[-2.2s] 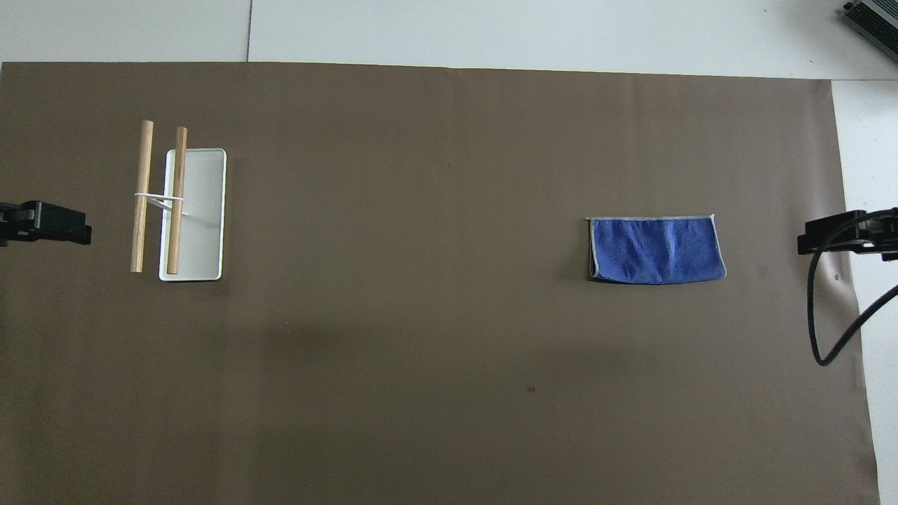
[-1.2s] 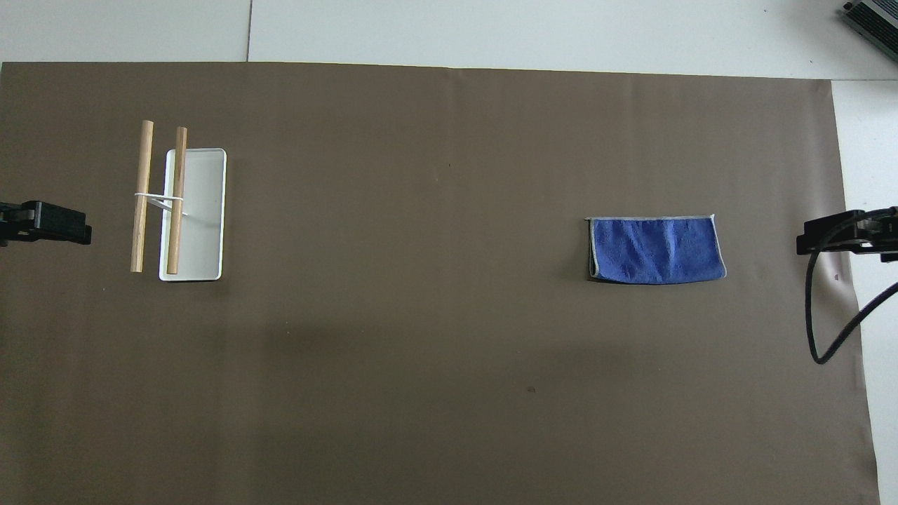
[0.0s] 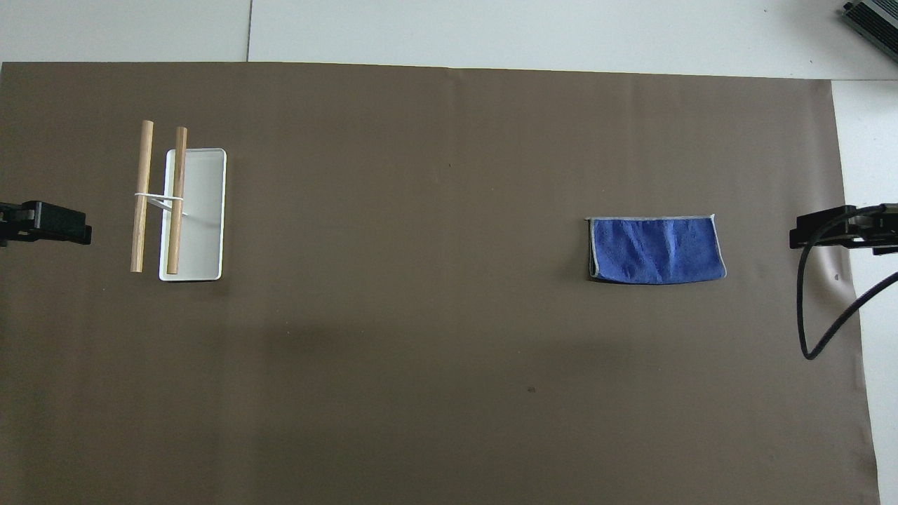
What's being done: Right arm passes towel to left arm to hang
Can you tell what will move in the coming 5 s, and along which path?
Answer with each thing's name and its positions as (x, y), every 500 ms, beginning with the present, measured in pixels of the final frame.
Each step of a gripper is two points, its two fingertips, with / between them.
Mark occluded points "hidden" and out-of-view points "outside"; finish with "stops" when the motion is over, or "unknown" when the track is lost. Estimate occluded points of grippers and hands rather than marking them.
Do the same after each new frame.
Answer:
blue towel: (657, 250) (657, 250) (657, 250) (657, 250) (657, 250) (657, 250) (658, 249) (655, 245) (625, 233) (562, 212) (472, 203)
robot's left gripper: (81, 234)/(1, 237) (81, 234)/(1, 237) (81, 234)/(1, 237) (81, 234)/(1, 237) (81, 234)/(1, 237) (81, 234)/(1, 237) (76, 234)/outside (75, 234)/outside (86, 234)/(7, 235) (99, 230)/(20, 230) (138, 222)/(71, 219)
robot's right gripper: (874, 246)/(796, 240) (776, 201)/(711, 199) (698, 203)/(648, 208) (678, 227)/(633, 235) (677, 235)/(632, 241) (687, 240)/(642, 244) (680, 243)/(645, 247) (659, 243)/(657, 243) (653, 221)/(651, 221) (577, 207)/(575, 207) (482, 192)/(481, 191)

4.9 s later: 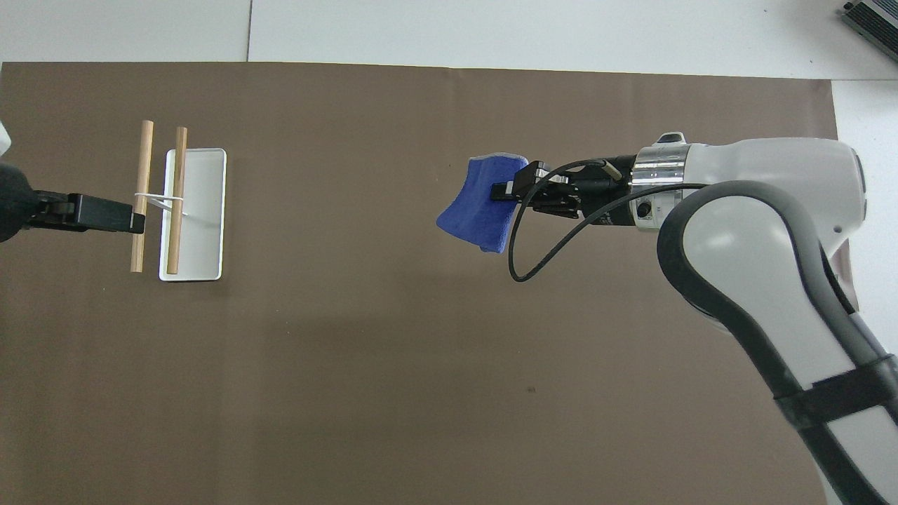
blue towel: (484, 203) (416, 204) (356, 213) (333, 221) (333, 222) (334, 223) (335, 221) (339, 216) (337, 215) (337, 215) (339, 240)
robot's left gripper: (134, 224)/(65, 221) (176, 225)/(115, 224) (218, 227)/(164, 251) (244, 217)/(201, 270) (257, 221)/(233, 281) (274, 241)/(265, 271) (280, 219)/(274, 263) (289, 236)/(287, 250) (289, 237)/(287, 249) stops
robot's right gripper: (495, 194)/(494, 193) (405, 189)/(405, 188) (351, 191)/(351, 189) (339, 205)/(338, 203) (339, 206)/(339, 204) (339, 206)/(339, 204) (339, 206)/(339, 204) (344, 198)/(343, 196) (338, 195)/(338, 192) (353, 195)/(350, 182) (446, 200)/(401, 189)

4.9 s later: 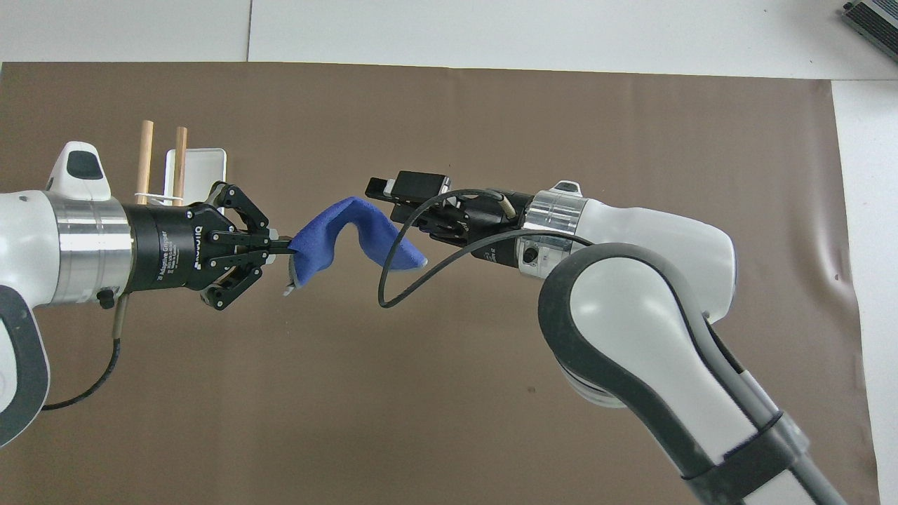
blue towel: (347, 236) (300, 259) (282, 231) (279, 223) (208, 188) (204, 185) (159, 169) (144, 177) (169, 184) stops
robot's left gripper: (291, 242)/(290, 243) (281, 233)/(281, 234) (247, 215)/(246, 216) (202, 182)/(201, 182) (171, 150)/(170, 150) (142, 137)/(141, 137) (85, 128)/(84, 127) (46, 156)/(45, 156) (62, 163)/(30, 161) (72, 180)/(15, 175) (95, 207)/(32, 200)
robot's right gripper: (427, 206)/(388, 189) (560, 170)/(510, 169) (643, 187)/(583, 188) (749, 189)/(678, 182) (869, 202)/(790, 191) (863, 229)/(787, 220) (862, 244)/(788, 234) (870, 244)/(796, 236) (871, 243)/(796, 237) (872, 245)/(797, 239) (882, 254)/(805, 248)

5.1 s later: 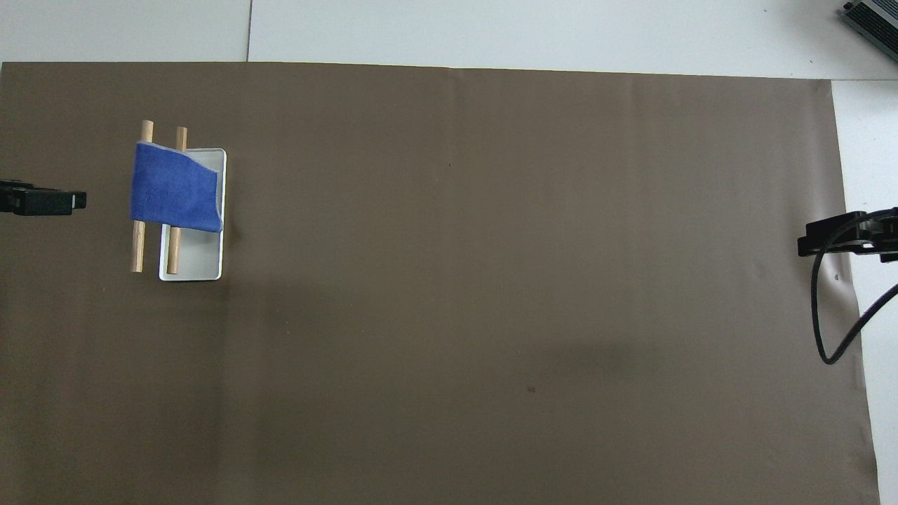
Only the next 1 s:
robot's left gripper: (103, 210)/(38, 205) (142, 236)/(69, 236) (121, 228)/(40, 225)

